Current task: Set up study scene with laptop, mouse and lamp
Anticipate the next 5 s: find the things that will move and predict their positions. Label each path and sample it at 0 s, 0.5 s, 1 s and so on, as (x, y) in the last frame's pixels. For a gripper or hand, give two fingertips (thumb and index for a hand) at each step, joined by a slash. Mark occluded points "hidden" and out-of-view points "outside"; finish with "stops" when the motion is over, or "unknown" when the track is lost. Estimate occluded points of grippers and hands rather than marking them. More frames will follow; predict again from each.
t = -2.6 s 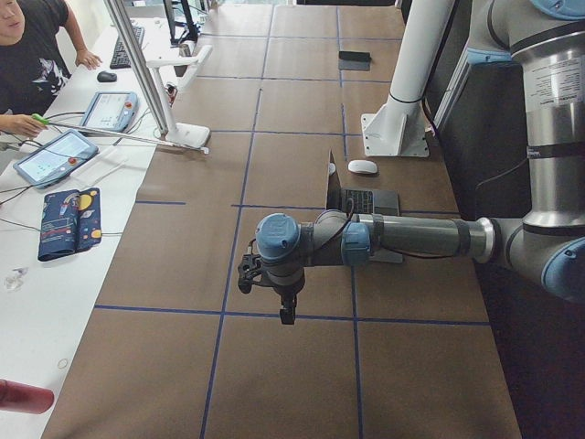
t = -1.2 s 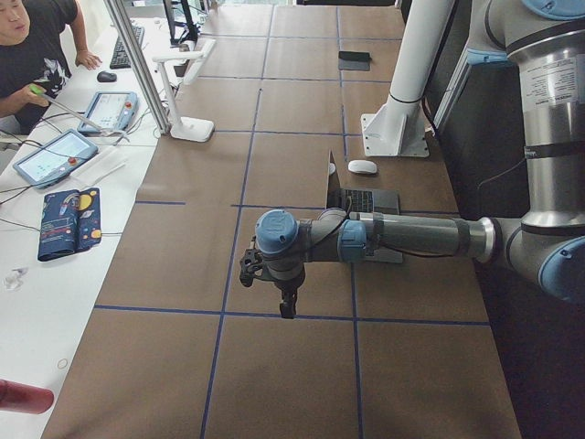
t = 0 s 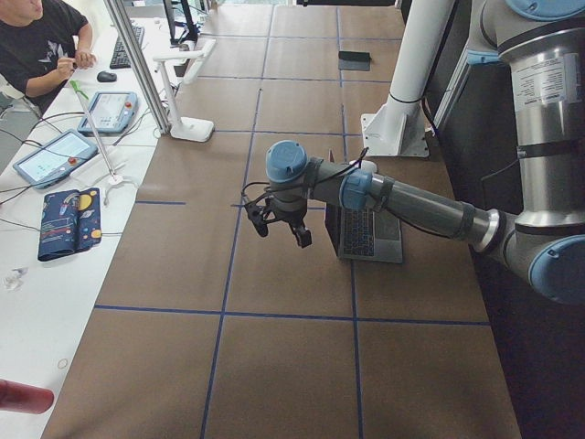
grey open laptop: (358, 219) (358, 219) (358, 219) (358, 219) (358, 219) (340, 212) (319, 204) (294, 192) (272, 163) (258, 139) (257, 140)
hand on the left: (73, 61)/(75, 66) (99, 74)/(106, 73) (109, 79)/(117, 75) stops
hand on the right: (77, 64)/(86, 68) (102, 43)/(111, 44) (112, 35)/(121, 35) (113, 36)/(122, 36) (114, 37)/(122, 37) (114, 37)/(122, 37) (114, 37)/(122, 37) (114, 37)/(122, 37) (114, 38)/(122, 38) stops
robot's left gripper: (301, 243)/(287, 217) (326, 194)/(302, 178) (336, 194)/(313, 183) (335, 194)/(311, 185) (335, 196)/(314, 189) (332, 196)/(323, 193) (319, 184)/(318, 184) (276, 158)/(275, 157) (245, 126)/(243, 126) (240, 103)/(239, 103) (239, 110)/(237, 109)

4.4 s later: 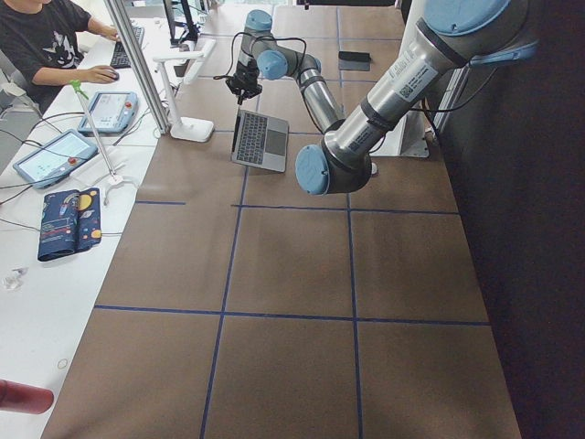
hand on the left: (110, 79)/(119, 75) (110, 79)/(119, 75) (110, 79)/(119, 75) (110, 79)/(119, 75) (110, 79)/(118, 75) (110, 79)/(118, 75) (110, 79)/(118, 75) (106, 74)/(113, 73) (99, 66)/(104, 68) (88, 55)/(93, 59) (60, 23)/(66, 23)
hand on the right: (113, 39)/(122, 40) (113, 42)/(122, 43) (112, 44)/(122, 45) (111, 47)/(122, 48) (110, 52)/(121, 52) (109, 53)/(121, 52) (109, 53)/(120, 52) (107, 50)/(118, 49) (103, 45)/(115, 44) (99, 41)/(112, 40) (97, 42)/(109, 40)
robot's left gripper: (241, 105)/(240, 105) (238, 108)/(237, 108) (251, 113)/(238, 108) (281, 109)/(262, 95) (287, 112)/(268, 97) (288, 111)/(269, 97) (288, 109)/(269, 94) stops
robot's right gripper: (307, 9)/(303, 3) (307, 9)/(303, 3) (307, 10)/(303, 4) (305, 17)/(301, 12) (308, 37)/(309, 31) (326, 40)/(329, 35) (339, 50)/(341, 43) (343, 58)/(345, 50) (345, 58)/(345, 56) (339, 55)/(339, 54) (307, 64)/(307, 63)

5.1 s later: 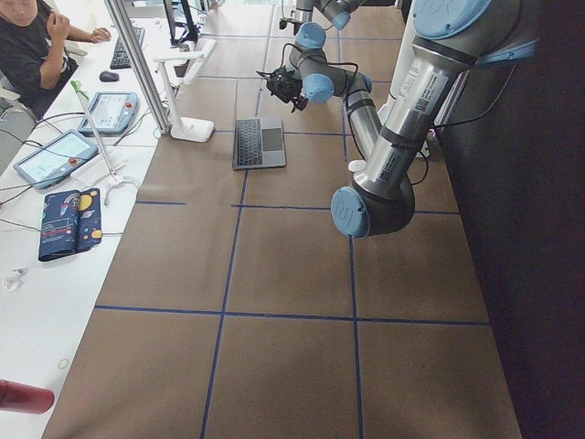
white computer mouse: (363, 166) (363, 166) (363, 166) (363, 166) (363, 166) (363, 166) (363, 166) (362, 166) (359, 162) (356, 159) (342, 141)
hand on the left: (54, 16)/(60, 16) (40, 12)/(44, 8) (26, 8)/(28, 0) (24, 7)/(26, 0) (23, 7)/(25, 0) (22, 7)/(24, 0) (21, 7)/(23, 0) (21, 7)/(22, 0) outside outside outside
robot's left gripper: (292, 111)/(273, 96) (292, 112)/(273, 96) (292, 109)/(274, 93) (293, 111)/(274, 95) (307, 124)/(289, 110) (346, 154)/(338, 139) (366, 167)/(365, 151) (367, 174)/(367, 158) (367, 177)/(367, 161) (365, 174)/(365, 163) (347, 148)/(347, 137)
robot's right gripper: (297, 67)/(297, 67) (259, 76)/(259, 76) (245, 77)/(245, 77) (241, 74)/(242, 66) (252, 60)/(253, 50) (261, 49)/(263, 41) (268, 42)/(269, 34) (270, 40)/(272, 33) stops

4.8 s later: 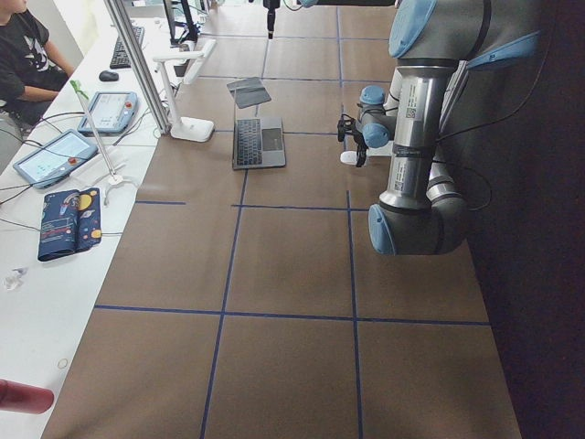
white computer mouse: (354, 157) (330, 122) (305, 100) (282, 83) (261, 78) (252, 87) (251, 91) (250, 94) hidden hidden hidden
robot's left gripper: (358, 166)/(358, 155) (334, 131)/(334, 120) (312, 110)/(313, 99) (283, 90)/(284, 80) (260, 84)/(260, 74) (253, 81)/(255, 67) (247, 73)/(248, 57) (253, 85)/(253, 68) (259, 127)/(265, 109) (252, 195)/(266, 176) (246, 262)/(264, 239)
robot's right gripper: (271, 39)/(272, 32) (277, 36)/(278, 29) (279, 35)/(280, 28) (279, 35)/(280, 28) (278, 36)/(279, 29) (277, 37)/(279, 30) (278, 35)/(280, 28) (282, 28)/(284, 22) (288, 19)/(291, 13) (295, 13)/(296, 6) (304, 7)/outside

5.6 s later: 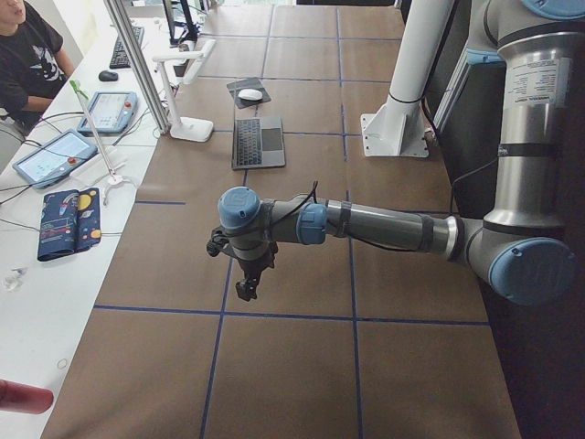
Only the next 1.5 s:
robot's left gripper: (254, 295)/(270, 268) (264, 310)/(276, 280) (271, 313)/(277, 282) (269, 307)/(275, 276)

